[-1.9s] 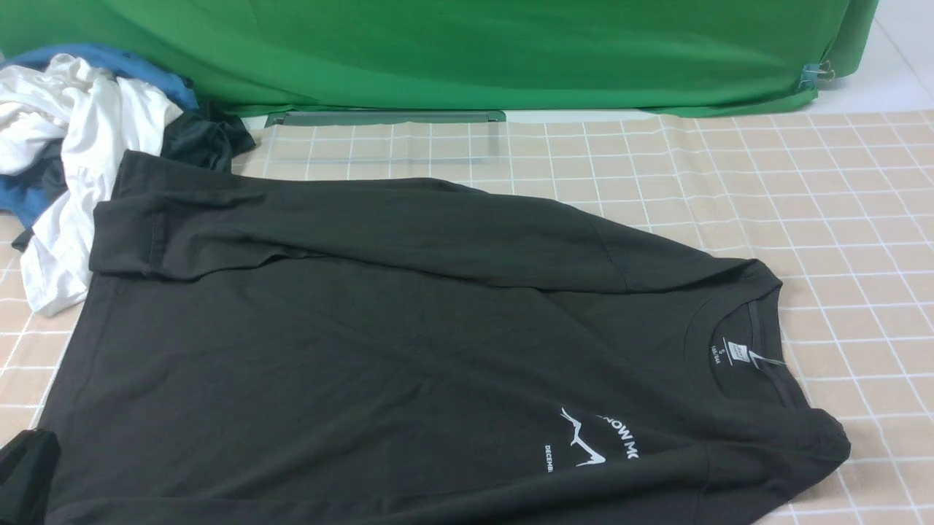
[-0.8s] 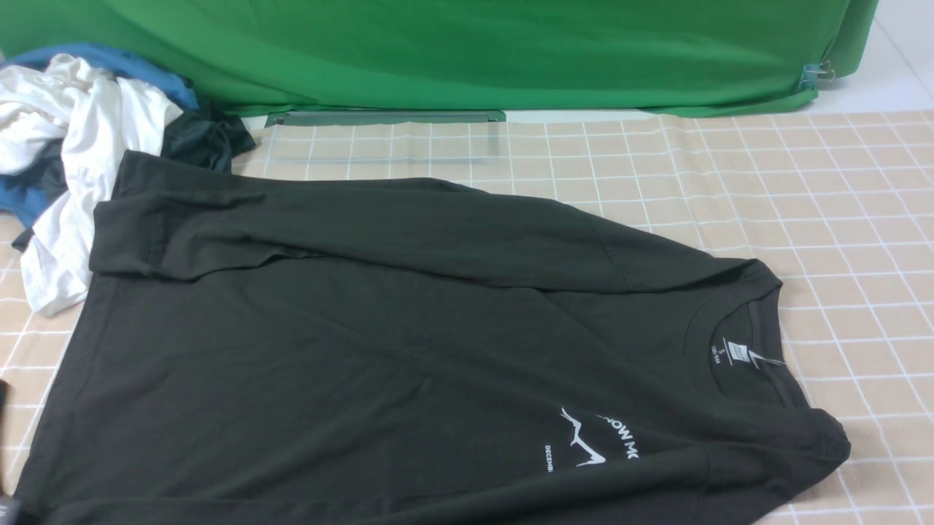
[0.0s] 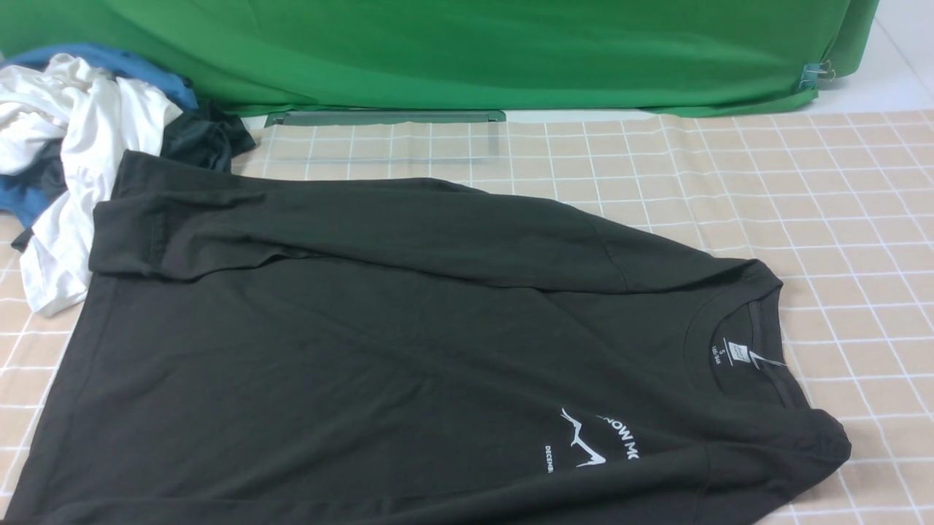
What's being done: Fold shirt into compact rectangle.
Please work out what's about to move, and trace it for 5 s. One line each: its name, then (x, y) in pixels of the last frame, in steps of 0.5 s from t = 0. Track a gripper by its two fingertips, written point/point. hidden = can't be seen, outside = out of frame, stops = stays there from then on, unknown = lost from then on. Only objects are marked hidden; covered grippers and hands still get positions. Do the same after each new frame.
robot's left gripper: outside (76, 437)/(80, 437) (81, 453)/(84, 453) outside outside outside outside/(5, 517) outside outside/(29, 514) outside/(1, 516) outside
robot's right gripper: outside outside (891, 396)/(896, 394) (842, 408)/(846, 406) (819, 408)/(823, 405) (816, 399)/(820, 396) (815, 399)/(819, 396) (811, 392)/(815, 390) (810, 390)/(814, 388) (809, 389)/(813, 387) (807, 378)/(811, 375)

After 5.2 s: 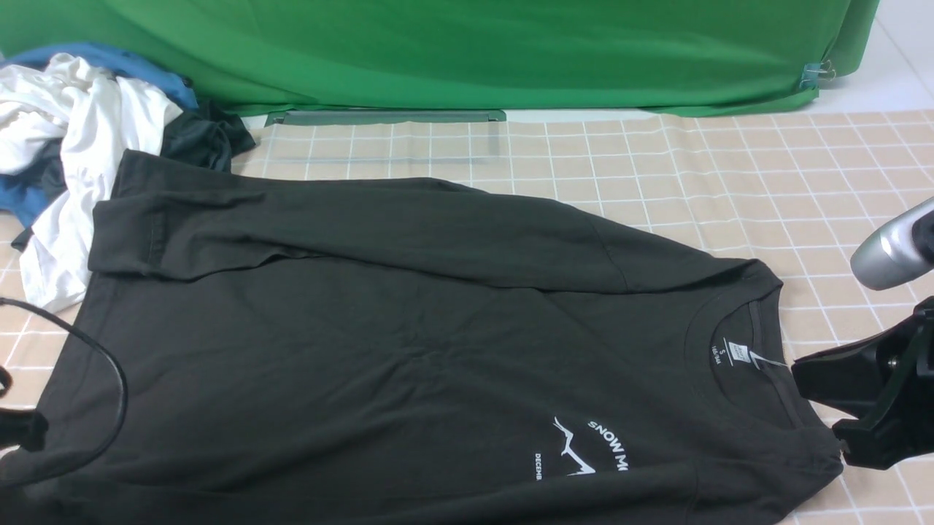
robot's left gripper: outside outside/(15, 491) outside/(32, 511) (26, 501)/(29, 500) (54, 459)/(56, 459) (69, 460)/(120, 480) (81, 495)/(106, 507) outside (83, 317)/(85, 317) (108, 240)/(110, 240) (99, 217)/(131, 224)
robot's right gripper: (807, 378)/(811, 375) (806, 381)/(812, 377) (806, 384)/(814, 379) (806, 383)/(813, 378) (803, 365)/(811, 360) (802, 358)/(810, 353) (802, 358)/(810, 353) (802, 357)/(810, 352) (799, 318)/(807, 313) (785, 329)/(793, 325) (788, 357)/(827, 350)

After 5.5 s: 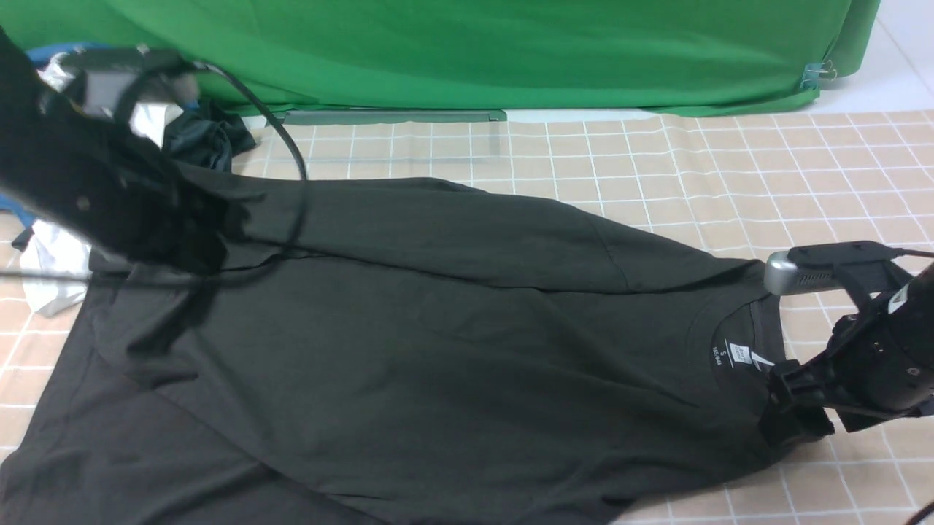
dark long-sleeve shirt: (398, 357) (418, 360) (486, 370) (546, 378) stops
robot's left gripper: (215, 261)/(217, 261) (244, 307)/(246, 308) (240, 292)/(242, 293) (193, 302)/(195, 302) (201, 307)/(236, 298) (216, 296)/(257, 286) (237, 292)/(242, 291) (221, 254)/(224, 254) (218, 187)/(222, 185) (217, 307)/(221, 306) (212, 451)/(216, 449)
robot's right gripper: (771, 434)/(845, 422) (791, 428)/(808, 425) outside outside (870, 367)/(932, 352) (810, 363)/(869, 345) (809, 361)/(867, 344) (808, 360)/(866, 343) (800, 347)/(858, 330) (798, 342)/(856, 325) (797, 340)/(854, 323)

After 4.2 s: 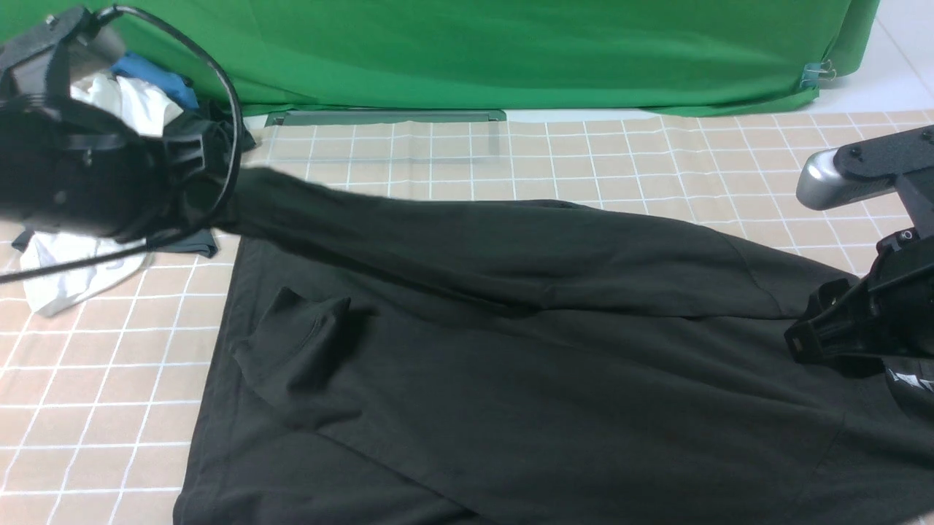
dark long-sleeve shirt: (543, 373) (546, 378) (546, 378) (546, 378) (546, 378) (546, 378) (546, 378) (546, 378) (553, 372) (557, 360) (556, 347)
robot's left gripper: (224, 209)/(228, 208) (211, 376)/(215, 375) (196, 467)/(206, 464) (143, 509)/(207, 500) outside outside outside outside (204, 404)/(207, 404) (210, 330)/(213, 329) (208, 327)/(211, 326)
robot's right gripper: (798, 343)/(856, 326) (798, 342)/(856, 325) (797, 339)/(854, 323) (801, 348)/(859, 331) (800, 347)/(858, 329) (792, 329)/(848, 311) (791, 328)/(847, 308) (789, 324)/(845, 304) (789, 323)/(844, 302) (797, 492)/(840, 453) outside/(762, 489)

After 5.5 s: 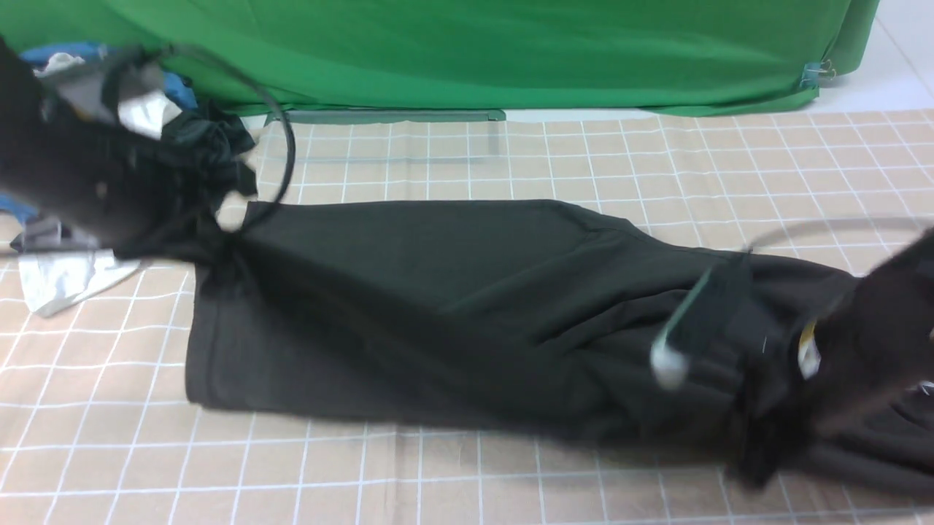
dark long-sleeve shirt: (555, 335) (550, 295) (549, 291) (549, 292) (549, 292) (549, 292) (549, 289) (549, 280) stops
robot's left gripper: (218, 250)/(220, 249) (258, 189)/(260, 188) (234, 166)/(252, 161) (295, 235)/(298, 235) (290, 208)/(292, 208) (292, 209)/(294, 208) (287, 209)/(290, 209) (287, 210)/(289, 210) (305, 220)/(307, 220) (353, 276)/(355, 276) (306, 326)/(308, 326)
robot's right gripper: (740, 436)/(745, 428) (707, 235)/(713, 229) (657, 200)/(682, 174) (586, 267)/(589, 266) (545, 233)/(547, 232) (550, 201)/(552, 199) (538, 272)/(540, 271) (536, 170)/(539, 169) (665, 98)/(668, 96) (897, 224)/(903, 223) (894, 316)/outside

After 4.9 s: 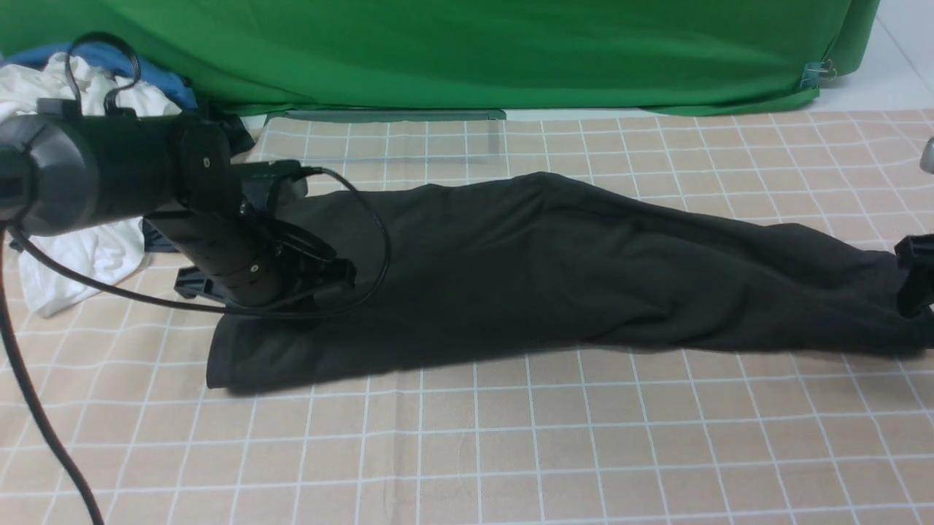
dark long-sleeve shirt: (549, 279) (550, 280) (556, 290) (556, 290) (556, 290) (566, 284) (575, 277) (575, 277) (575, 277) (567, 280) (556, 284)
robot's left gripper: (307, 321)/(309, 321) (305, 326)/(307, 326) (305, 328)/(307, 328) (337, 295)/(339, 295) (369, 353)/(371, 353) (369, 355)/(371, 355) (364, 358)/(366, 359) (235, 319)/(238, 319) (231, 362)/(301, 359) (266, 369)/(269, 369) (214, 320)/(218, 320)
robot's right gripper: (904, 306)/outside (911, 335)/(920, 336) outside (865, 213)/(912, 212) (784, 257)/(815, 252) (812, 215)/(817, 215) (828, 190)/(850, 187) (914, 122)/(923, 121) (902, 127)/(914, 126) (916, 149)/(933, 148) (907, 313)/outside

